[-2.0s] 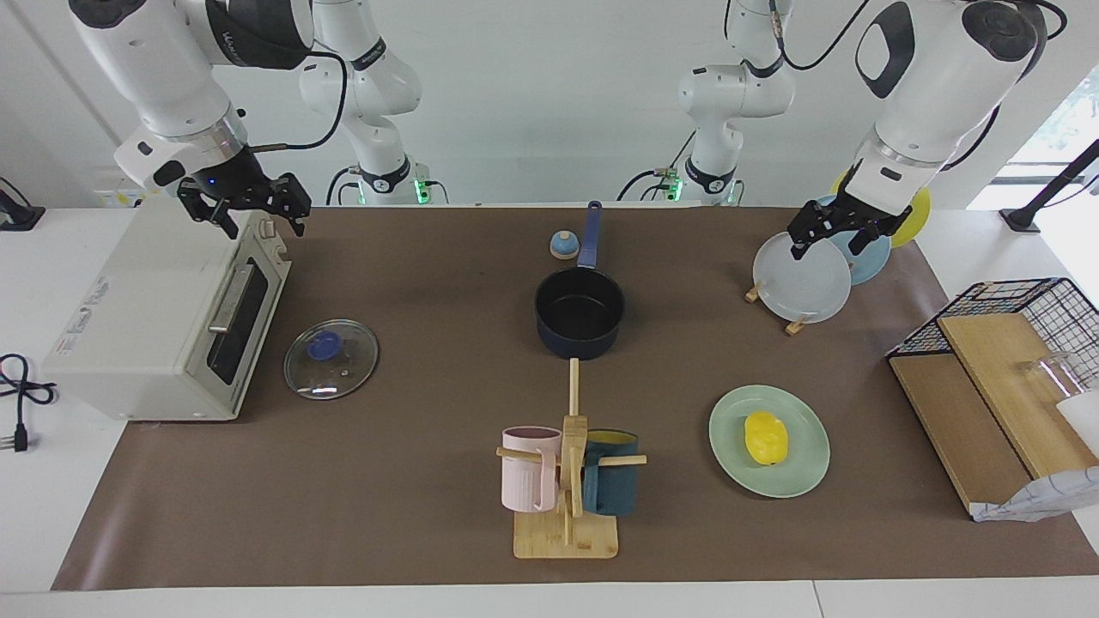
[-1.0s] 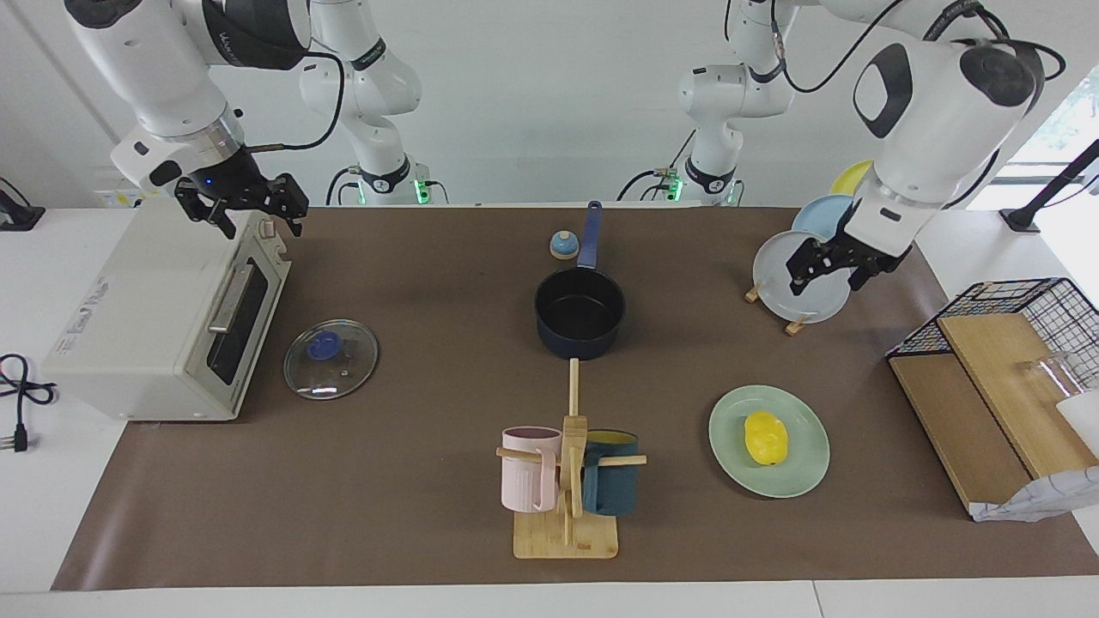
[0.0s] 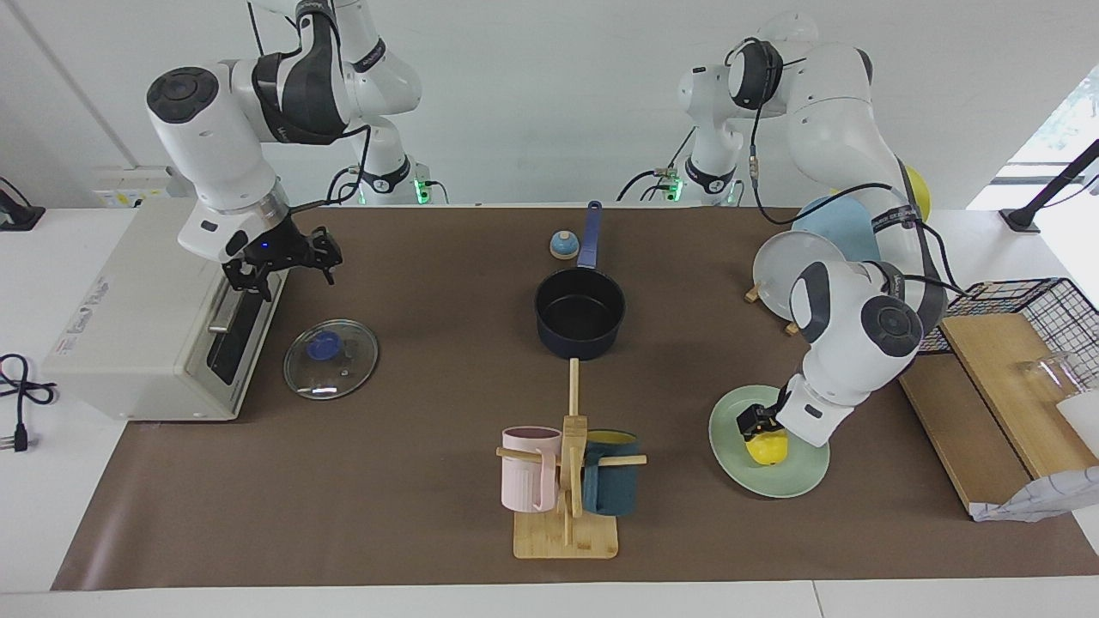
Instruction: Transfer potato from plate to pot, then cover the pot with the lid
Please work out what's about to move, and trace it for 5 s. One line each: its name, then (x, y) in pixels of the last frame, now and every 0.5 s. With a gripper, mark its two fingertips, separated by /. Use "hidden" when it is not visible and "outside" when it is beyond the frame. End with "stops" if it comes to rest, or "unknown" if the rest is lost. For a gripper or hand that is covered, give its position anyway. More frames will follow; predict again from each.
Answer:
yellow potato: (766, 438) (766, 439) (770, 441) (776, 416) (682, 289) (598, 287) (586, 300) (582, 304) stops
glass lid with blue knob: (330, 359) (330, 359) (330, 359) (330, 359) (330, 359) (330, 359) (329, 354) (323, 335) (324, 305) (333, 304) (347, 303)
robot's left gripper: (749, 437)/(797, 432) (747, 445)/(795, 440) (750, 446)/(786, 443) (758, 419)/(794, 416) (665, 288)/(702, 283) (581, 288)/(614, 285) (568, 302)/(598, 300) (562, 311)/(592, 309) (559, 312)/(589, 310) (556, 305)/(599, 301) (632, 275)/(683, 269)
robot's right gripper: (272, 296)/(329, 281) (279, 326)/(334, 309) (296, 363)/(347, 346) (305, 364)/(353, 348) (300, 357)/(348, 342) (305, 357)/(345, 344) (310, 354)/(343, 343) (299, 330)/(335, 317) (297, 298)/(337, 286) (308, 298)/(348, 286) (315, 296)/(356, 285)

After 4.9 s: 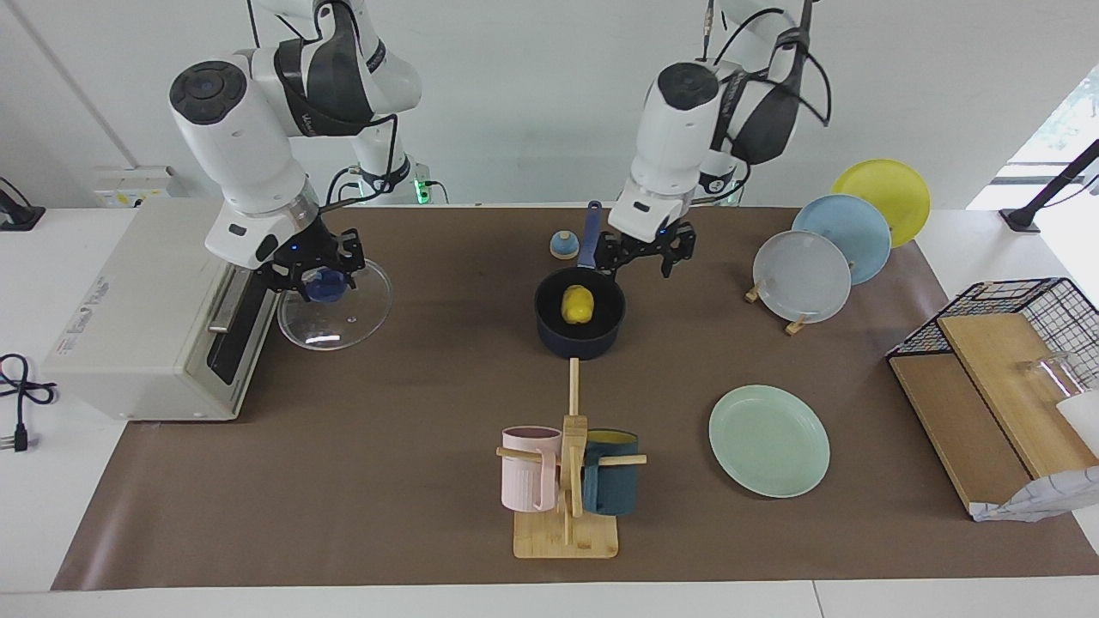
glass lid with blue knob: (333, 304) (444, 300) (528, 299) (562, 302) (578, 302) stops
robot's left gripper: (614, 281)/(665, 274) (765, 269)/(820, 266) (810, 258)/(867, 253) (822, 246)/(879, 240) (812, 245)/(866, 239) stops
robot's right gripper: (310, 297)/(350, 286) (426, 280)/(465, 272) (519, 289)/(554, 282) (550, 293)/(583, 287) (562, 293)/(594, 286) (566, 297)/(597, 290) (565, 298)/(596, 291) (559, 299)/(599, 290) (533, 292)/(584, 285) (402, 256)/(464, 253) (283, 247)/(346, 240)

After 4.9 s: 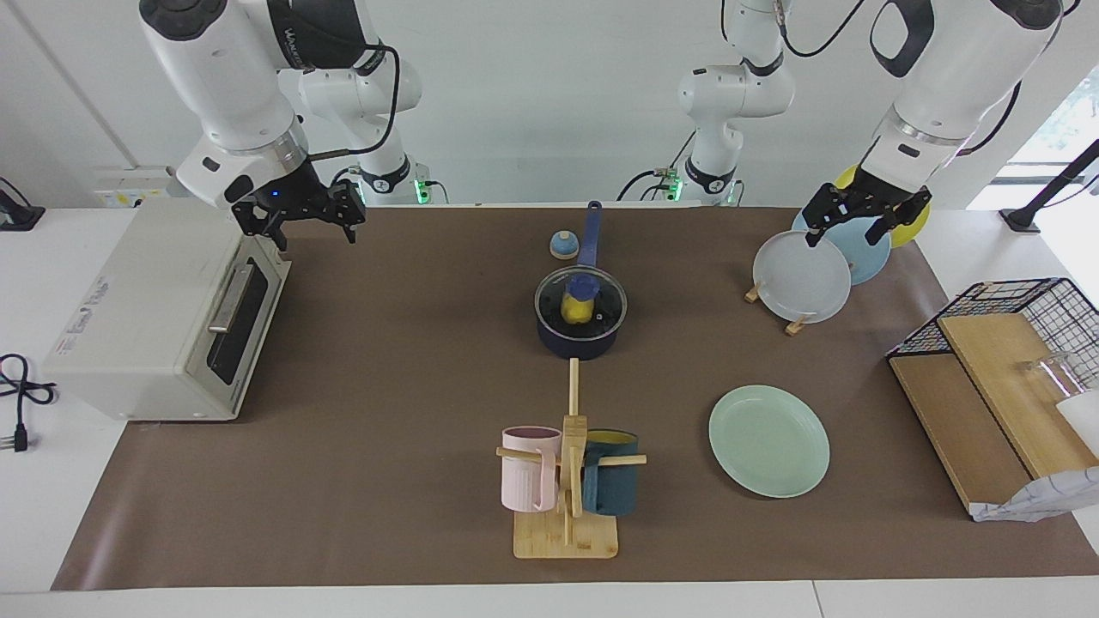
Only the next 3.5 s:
robot's right gripper: (286, 246)/(349, 239) (274, 243)/(335, 234) (259, 241)/(321, 234) (242, 239)/(305, 235) stops

